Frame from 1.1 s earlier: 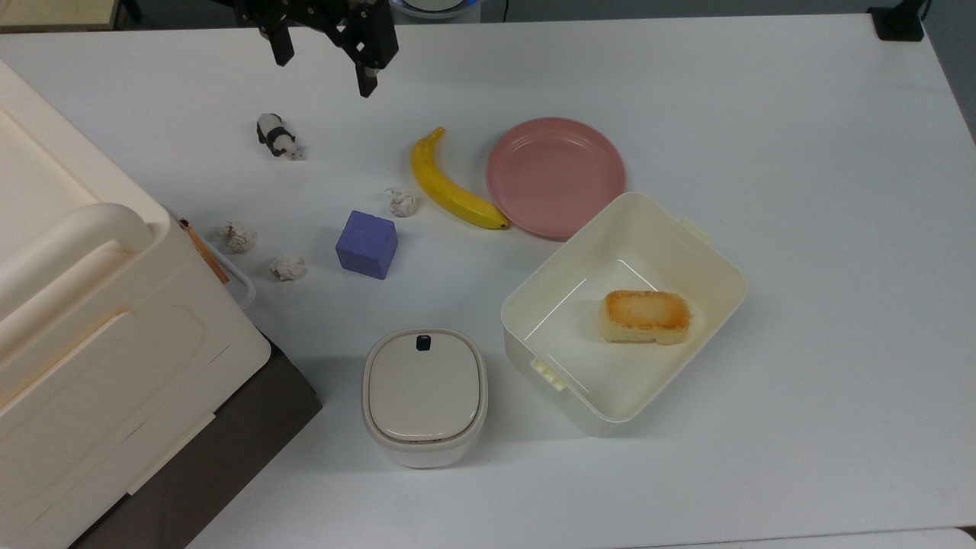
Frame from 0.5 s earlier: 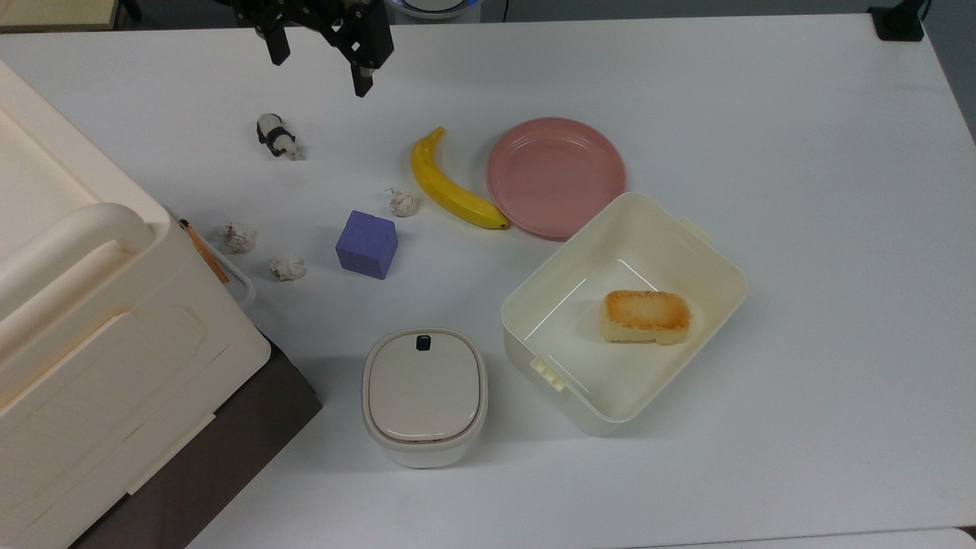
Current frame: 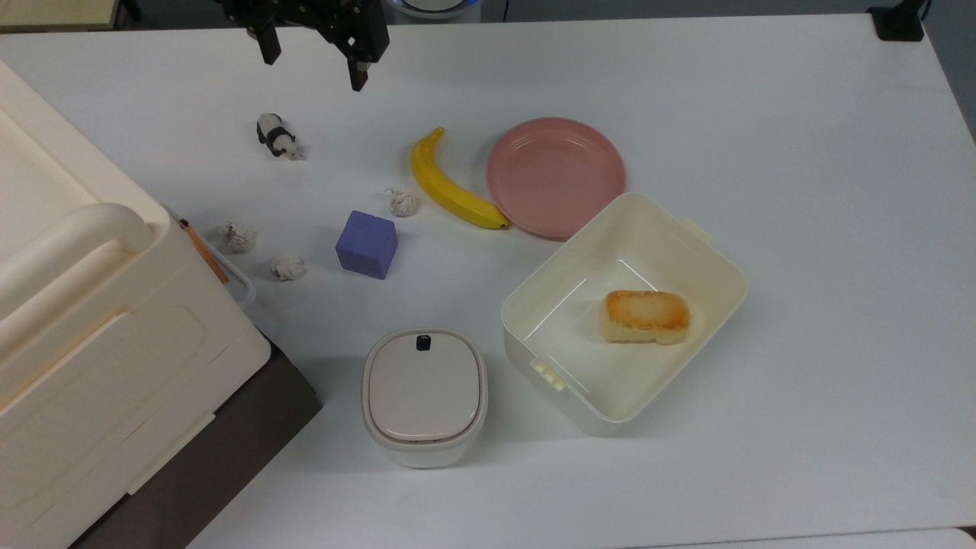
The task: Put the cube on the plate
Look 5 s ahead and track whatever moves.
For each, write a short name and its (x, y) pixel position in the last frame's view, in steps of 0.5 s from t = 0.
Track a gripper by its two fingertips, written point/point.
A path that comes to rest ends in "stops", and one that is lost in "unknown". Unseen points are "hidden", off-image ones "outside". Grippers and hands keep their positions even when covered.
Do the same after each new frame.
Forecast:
gripper: (275, 60)/(354, 82) (266, 53)/(345, 73) (227, 85)/(303, 97) (236, 155)/(308, 169) (301, 196)/(369, 211) (350, 230)/(417, 243) (354, 241)/(418, 254) (345, 238)/(411, 253) (335, 233)/(401, 250) (339, 235)/(402, 252) (345, 238)/(398, 253)

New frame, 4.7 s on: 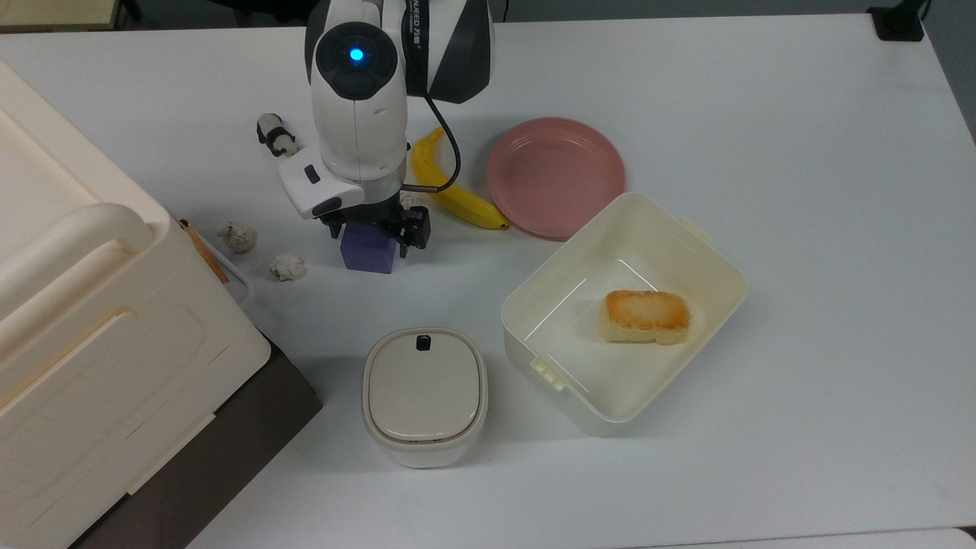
purple cube: (369, 241) (370, 237) (381, 194) (457, 129) (520, 121) (528, 136) stops
gripper: (340, 236)/(403, 252) (353, 240)/(390, 251) (358, 192)/(396, 204) (437, 129)/(476, 136) (498, 119)/(535, 130) (502, 130)/(545, 147) (500, 123)/(560, 148) (469, 119)/(533, 147) (332, 42)/(408, 67) outside/(334, 14) outside

